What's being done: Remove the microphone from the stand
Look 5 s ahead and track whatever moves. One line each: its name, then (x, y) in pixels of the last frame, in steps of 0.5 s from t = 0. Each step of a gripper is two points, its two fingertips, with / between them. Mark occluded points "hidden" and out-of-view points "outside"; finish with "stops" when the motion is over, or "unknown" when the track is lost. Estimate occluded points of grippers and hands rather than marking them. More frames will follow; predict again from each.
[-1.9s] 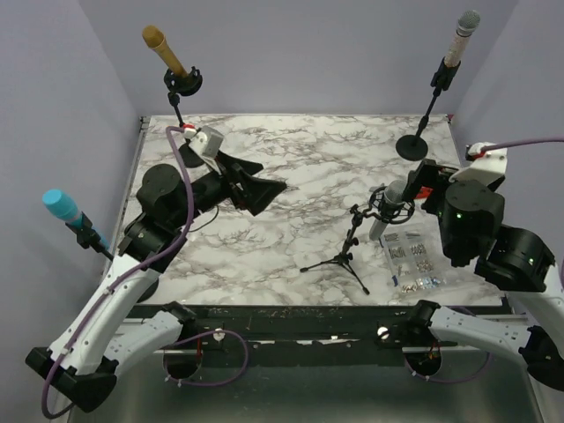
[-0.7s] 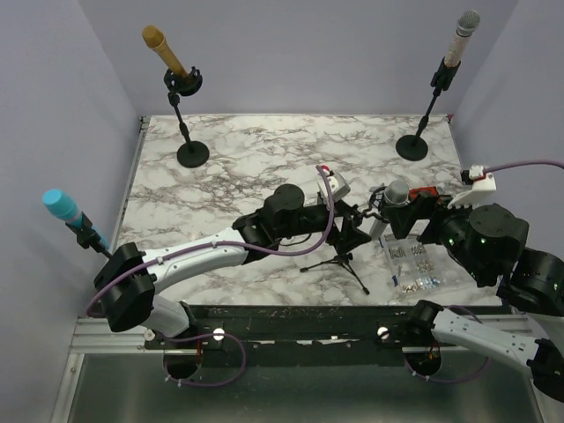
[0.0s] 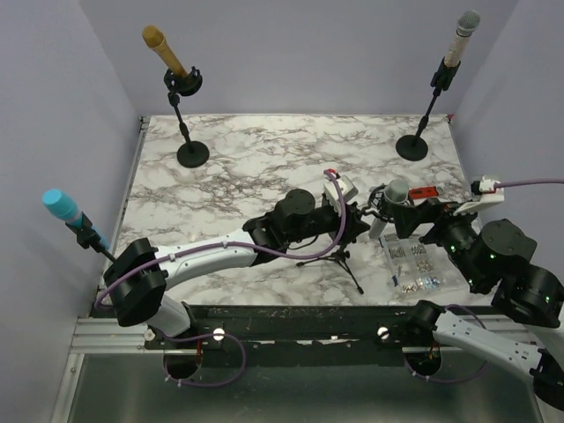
silver microphone: (387, 208) (360, 198) (342, 191) (340, 189) (340, 189) (340, 189) (340, 181) (335, 154) (255, 126) (230, 158) (217, 164)
black tripod stand with shock mount: (355, 234) (333, 227) (320, 223) stops
robot's left gripper: (362, 215)/(369, 224) (329, 212)/(337, 220) (311, 206)/(334, 225) (309, 164)/(340, 189) (339, 161)/(369, 184) (338, 163)/(364, 179) (340, 163)/(357, 173) (335, 130)/(353, 142) (233, 89)/(253, 97) (214, 139)/(227, 129) (194, 158)/(200, 144)
robot's right gripper: (391, 202)/(425, 200) (369, 204)/(403, 199) (362, 203)/(396, 197) (387, 199)/(421, 196) (399, 203)/(433, 200) (402, 204)/(436, 202) (404, 206)/(438, 204) (404, 206)/(438, 203) (399, 207)/(433, 205) (392, 206)/(426, 204) (384, 206)/(418, 204)

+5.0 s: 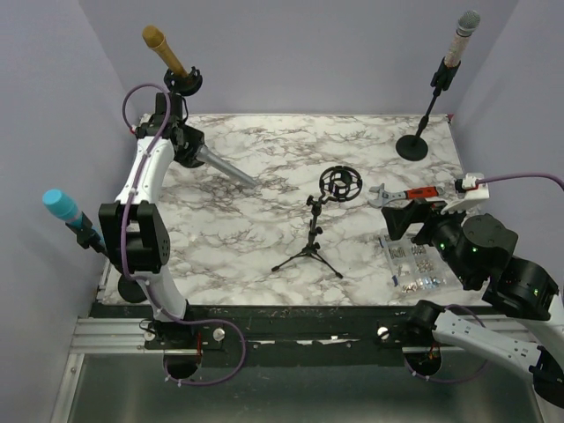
silver microphone: (219, 163) (190, 182) (182, 186) (182, 186) (184, 184) (188, 178) (192, 171) stops
robot's left gripper: (194, 158)/(200, 143) (164, 184)/(166, 171) (155, 190)/(156, 176) (156, 192)/(157, 178) (155, 195)/(156, 172) (152, 168)/(155, 141) (203, 137)/(211, 107) (243, 148)/(261, 138) (291, 178)/(306, 200) (302, 190)/(317, 211) (301, 190)/(317, 212)
robot's right gripper: (384, 206)/(418, 204) (383, 204)/(417, 203) (377, 205)/(411, 203) (376, 204)/(410, 202) (378, 204)/(412, 203) (374, 204)/(408, 202) (369, 203)/(404, 202) (367, 202)/(401, 200) (355, 198)/(386, 195) (326, 238)/(351, 238) (330, 219)/(343, 226)

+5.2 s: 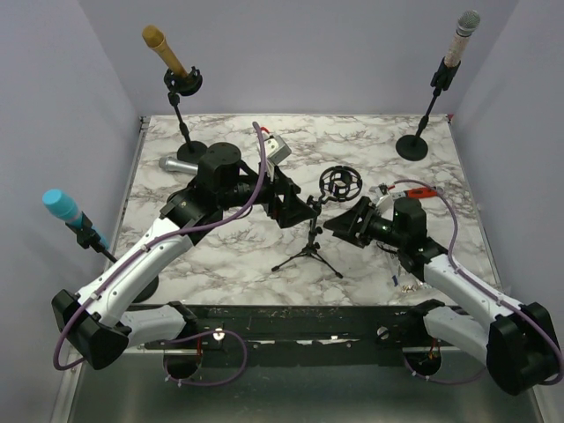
black tripod stand with shock mount: (318, 220) (318, 220) (318, 220) (318, 220) (318, 220) (318, 221) (325, 224) (315, 218) (311, 225) (302, 237) (299, 247)
robot's right gripper: (326, 223)/(334, 232) (330, 215)/(335, 230) (320, 219)/(326, 235) (316, 224)/(320, 236) (316, 225)/(319, 234) (316, 224)/(318, 230) (325, 227)/(325, 230) (313, 224)/(313, 226) (309, 217)/(314, 228) (314, 220)/(326, 237) (330, 219)/(350, 229)

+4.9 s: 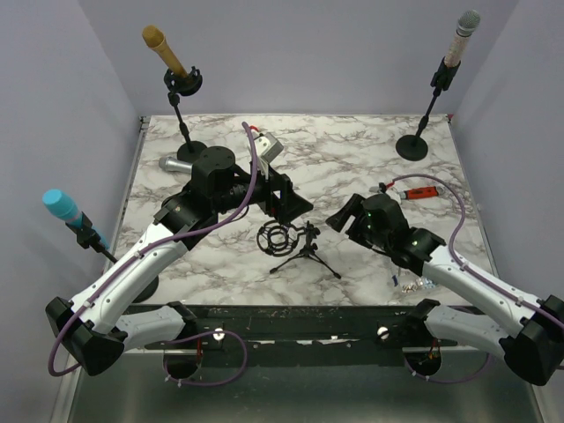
glittery microphone with grey head: (457, 46) (457, 46) (457, 46) (457, 46) hidden (457, 46) (457, 46) (457, 45) (453, 44) (438, 49) (376, 59)
black round-base microphone stand: (426, 115) (426, 115) (426, 115) (426, 115) (426, 115) (426, 115) (426, 115) (426, 115) (424, 114) (409, 116) (362, 129)
robot's left gripper: (294, 185)/(313, 206) (293, 184)/(313, 204) (283, 178)/(305, 199) (284, 181)/(305, 201) (289, 183)/(309, 203) (292, 184)/(311, 204) stops
robot's right gripper: (329, 220)/(349, 230) (340, 222)/(363, 227) (367, 174)/(401, 180) (418, 86)/(453, 101) (443, 52)/(476, 66) (431, 55)/(462, 69) (428, 68)/(456, 80) (434, 72)/(454, 81) (434, 73)/(450, 80) (418, 77)/(434, 83) (368, 86)/(385, 89)

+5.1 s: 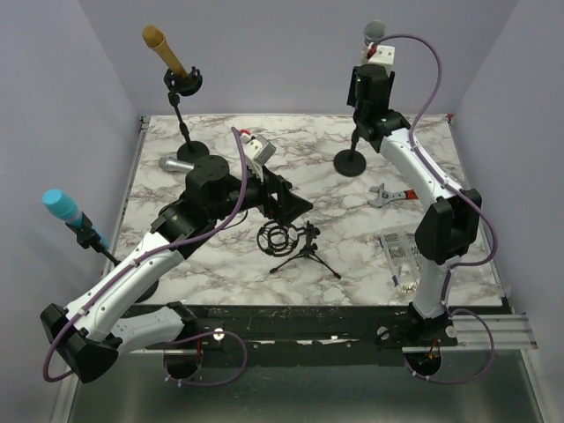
glittery microphone with grey head: (368, 61) (336, 87) (318, 102) (312, 108) (312, 109) (312, 109) (311, 109) (310, 109) (310, 110) stops
black round-base microphone stand: (355, 131) (331, 158) (321, 169) (316, 173) stops
robot's left gripper: (293, 186)/(313, 205) (288, 181)/(308, 202) (288, 154)/(312, 173) (283, 98)/(315, 112) (298, 93)/(330, 105) (306, 91)/(327, 99) (313, 91)/(326, 97) (313, 91)/(326, 97) (312, 91)/(325, 97) (316, 94)/(329, 100) (320, 95)/(331, 103)
robot's right gripper: (360, 89)/(378, 91) (331, 119)/(348, 115) (316, 136)/(330, 128) (315, 140)/(327, 130) (315, 140)/(327, 130) (315, 140)/(327, 130) (312, 148)/(334, 133) (321, 145)/(333, 136) (327, 142)/(328, 141) (320, 150)/(342, 133) (323, 146)/(339, 130)

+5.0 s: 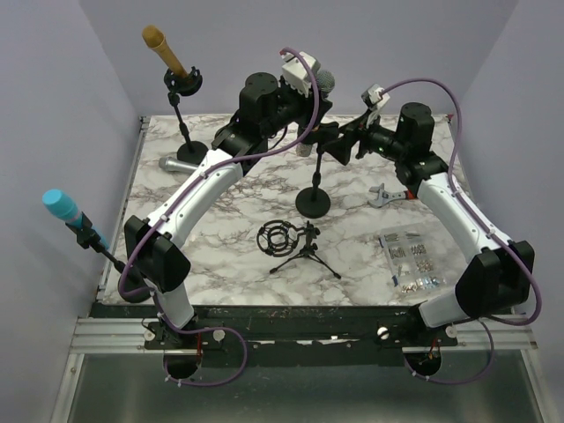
glittery microphone with grey head: (314, 112) (314, 112) (310, 110) (300, 107) (297, 85) (286, 63) (247, 119) (223, 154) (227, 173) (209, 177) (200, 178)
robot's left gripper: (320, 95)/(331, 103) (320, 95)/(331, 103) (313, 92)/(325, 99) (291, 92)/(304, 98) (304, 61)/(319, 67) (275, 47)/(293, 54) (239, 105)/(255, 110) (212, 133)/(226, 130) (214, 164)/(221, 154) (194, 178)/(198, 167) (184, 177)/(187, 167)
robot's right gripper: (322, 146)/(338, 130) (328, 137)/(330, 135) (326, 138)/(332, 133) (322, 140)/(329, 132) (324, 139)/(331, 131) (326, 137)/(333, 130) (327, 136)/(334, 130) (324, 143)/(345, 129) (347, 140)/(372, 124) (355, 149)/(377, 128) (355, 148)/(378, 129)

